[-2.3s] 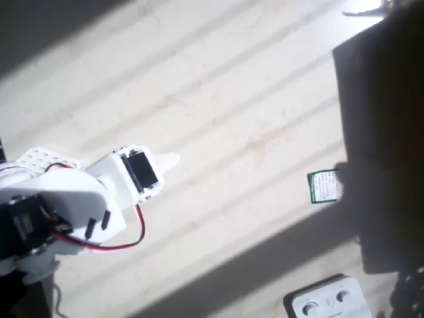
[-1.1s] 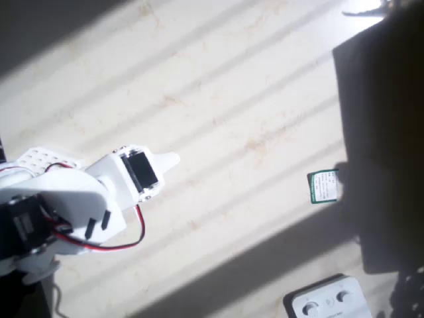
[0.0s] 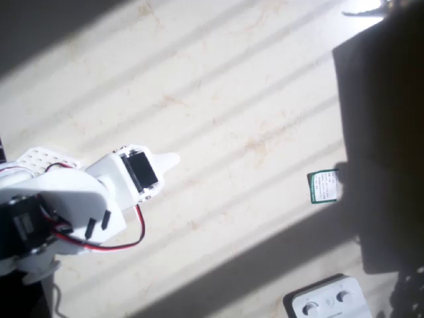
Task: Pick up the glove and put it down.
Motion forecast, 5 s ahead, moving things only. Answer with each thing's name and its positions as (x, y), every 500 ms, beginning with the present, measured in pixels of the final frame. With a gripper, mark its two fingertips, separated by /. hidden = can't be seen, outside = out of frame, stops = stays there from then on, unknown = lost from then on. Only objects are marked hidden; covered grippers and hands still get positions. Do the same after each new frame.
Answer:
gripper: (170, 163)/(170, 162) (184, 161)/(185, 161) (229, 138)/(230, 138) outside outside outside outside outside outside outside (391, 156)/(394, 155)

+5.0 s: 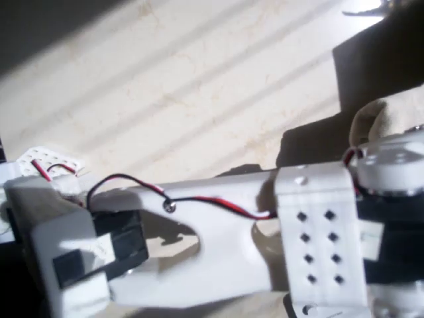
white work glove: (403, 136) (375, 176) (352, 208) stops
gripper: (391, 156)/(394, 155) (356, 229)/(359, 229) (328, 217)/(330, 216) (316, 215)/(345, 211) (357, 203)/(402, 194) (328, 92)/(365, 71) (306, 99)/(327, 86) (310, 97)/(310, 97) (310, 97)/(310, 97) (352, 84)/(352, 84) (253, 124)/(254, 124)

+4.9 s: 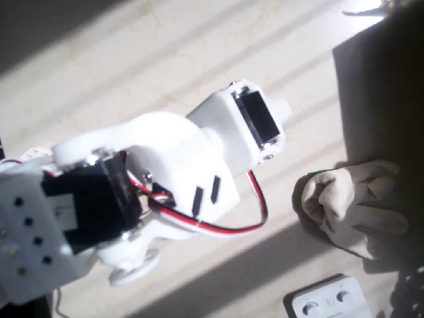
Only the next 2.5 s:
gripper: (273, 116)/(273, 116) (215, 139)/(216, 139) (209, 140)/(209, 140) (208, 140)/(208, 140) (199, 143)/(199, 143) (167, 155)/(167, 155)

